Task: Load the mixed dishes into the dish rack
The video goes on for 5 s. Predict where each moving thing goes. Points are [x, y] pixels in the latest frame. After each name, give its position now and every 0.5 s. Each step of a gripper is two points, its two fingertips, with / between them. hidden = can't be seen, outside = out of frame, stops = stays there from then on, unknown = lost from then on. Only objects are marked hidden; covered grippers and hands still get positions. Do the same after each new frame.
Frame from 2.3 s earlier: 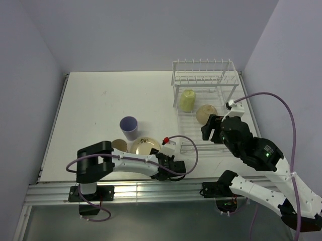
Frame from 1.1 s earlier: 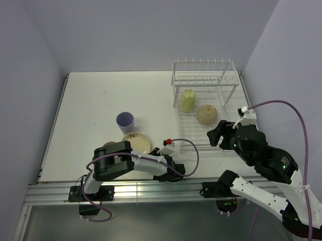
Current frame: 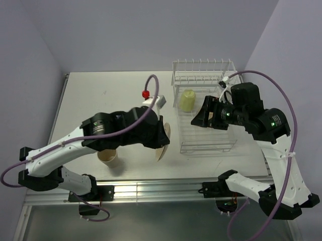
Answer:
cream patterned plate: [163, 142] [175, 122] [181, 111] [180, 111] [181, 113] [182, 115] [180, 116] [196, 84] [203, 61] [207, 57] [209, 59]
robot's left gripper: [169, 141]/[169, 141] [173, 118]/[173, 118] [179, 99]/[179, 99] [179, 97]/[179, 97] [180, 100]/[180, 100] [181, 102]/[181, 102] [171, 102]/[181, 87] [134, 98]/[142, 86] [140, 113]/[150, 103] [143, 115]/[154, 107] [142, 111]/[152, 104]
robot's right gripper: [192, 122]/[205, 124] [191, 123]/[201, 122] [195, 121]/[207, 117] [185, 123]/[198, 117] [181, 121]/[194, 115] [186, 115]/[186, 115] [188, 116]/[189, 116] [200, 87]/[202, 86] [210, 65]/[211, 65] [215, 59]/[216, 59] [216, 62]/[217, 62]

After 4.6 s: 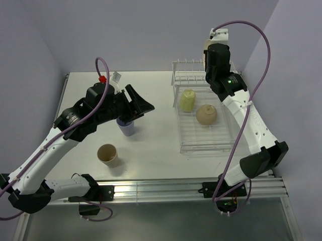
cream patterned plate: [209, 57] [209, 59] [207, 62] [208, 63] stops
purple cup: [126, 124] [126, 124] [126, 124] [126, 124] [126, 124] [126, 124] [126, 124] [126, 123] [126, 121] [131, 112] [140, 98]
robot's left gripper: [143, 113]/[153, 106] [141, 110]/[151, 103] [139, 109]/[148, 102] [141, 113]/[150, 105] [139, 117]/[148, 109] [134, 119]/[144, 110] [119, 124]/[127, 116] [113, 128]/[121, 120] [118, 127]/[121, 124] [121, 119]/[122, 118] [135, 105]/[135, 104]
robot's right gripper: [216, 59]/[217, 59] [214, 63]/[216, 63] [212, 65]/[213, 65] [209, 65]/[216, 65] [209, 66]/[224, 66] [205, 58]/[222, 60] [196, 77]/[213, 77] [202, 92]/[218, 91] [204, 95]/[221, 94] [193, 100]/[208, 98] [173, 110]/[182, 111]

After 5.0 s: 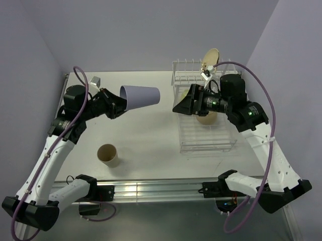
purple cup: [139, 97] [151, 108] [161, 111] [162, 112] [166, 108] [197, 112] [213, 128] [209, 128] [207, 128] stops
robot's left gripper: [134, 104]/[135, 103] [147, 115]/[147, 114] [158, 119]/[158, 118] [161, 119]/[160, 118] [157, 130]/[158, 113] [127, 125]/[135, 109] [105, 138]/[119, 124] [100, 146]/[115, 133] [103, 148]/[118, 136] [107, 148]/[122, 137] [111, 148]/[124, 140]
robot's right gripper: [173, 109]/[183, 110] [170, 109]/[172, 110] [169, 107]/[169, 108] [170, 112]/[168, 112] [171, 105]/[174, 104] [201, 113]/[215, 117] [208, 128]/[223, 130] [203, 129]/[218, 131] [201, 128]/[216, 130] [201, 128]/[215, 129] [204, 121]/[219, 124]

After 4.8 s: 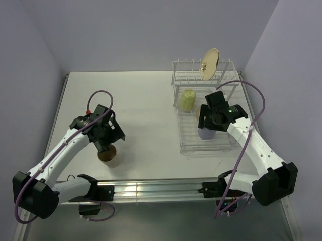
purple cup: [207, 128] [206, 131] [205, 132] [199, 127] [191, 124] [187, 124] stops
beige cup: [108, 155] [109, 153] [112, 149] [125, 133] [140, 119] [152, 114] [155, 112] [159, 111] [162, 113] [165, 110] [167, 115]
robot's left gripper: [109, 149]/[124, 139] [115, 149]/[122, 144] [120, 144]/[121, 144] [127, 127]/[127, 126] [140, 108]/[140, 108] [145, 110]/[145, 110] [146, 109]/[146, 109] [148, 106]/[147, 106] [150, 110]/[149, 110] [154, 104]/[154, 104] [158, 114]/[155, 104]
robot's right gripper: [202, 126]/[217, 128] [205, 116]/[221, 119] [200, 126]/[218, 129] [199, 126]/[217, 128] [192, 122]/[209, 124] [183, 119]/[199, 121] [175, 109]/[182, 112] [178, 105]/[176, 108] [179, 107]/[174, 110] [172, 106]/[174, 107] [170, 113]/[173, 113]

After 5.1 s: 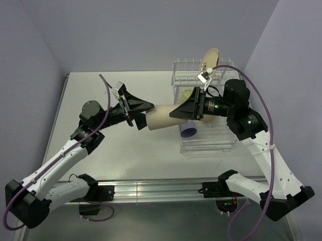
beige cup: [167, 116] [198, 118] [209, 123] [220, 128] stops
robot's left gripper: [156, 117]/[153, 104] [135, 127]/[140, 113] [134, 131]/[141, 118] [134, 132]/[144, 120] [136, 131]/[146, 119] [137, 130]/[147, 118] [138, 130]/[147, 118] [137, 132]/[145, 120] [135, 134]/[144, 122] stops
robot's right gripper: [171, 114]/[175, 114] [196, 116]/[210, 118] [218, 122]/[233, 125] [218, 126]/[231, 130] [216, 125]/[229, 128] [215, 124]/[232, 129] [214, 106]/[233, 111] [187, 114]/[204, 114] [182, 118]/[197, 118] [181, 118]/[195, 118] [180, 120]/[194, 119]

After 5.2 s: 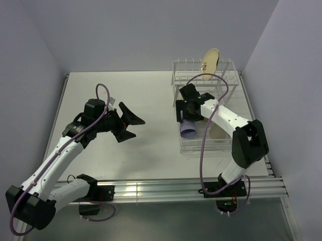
purple cup: [188, 125] [188, 124] [189, 123] [193, 123] [194, 115] [192, 101] [190, 94] [190, 97] [189, 100] [187, 103] [186, 110]
robot's left gripper: [135, 135]/[144, 122] [135, 134]/[144, 121] [135, 133]/[144, 121] [136, 133]/[144, 121] [150, 126]/[152, 111] [165, 119]/[164, 103] [175, 114]/[173, 98] [183, 105]/[179, 90] [182, 94]/[181, 92] [178, 98]/[178, 98] [180, 106]/[179, 106]
robot's right gripper: [180, 121]/[195, 120] [181, 121]/[193, 120] [183, 119]/[196, 118] [187, 119]/[200, 119] [188, 110]/[201, 111] [187, 95]/[200, 99] [187, 88]/[200, 93] [189, 90]/[199, 95] [190, 93]/[199, 98] [189, 100]/[200, 103] [187, 113]/[196, 112]

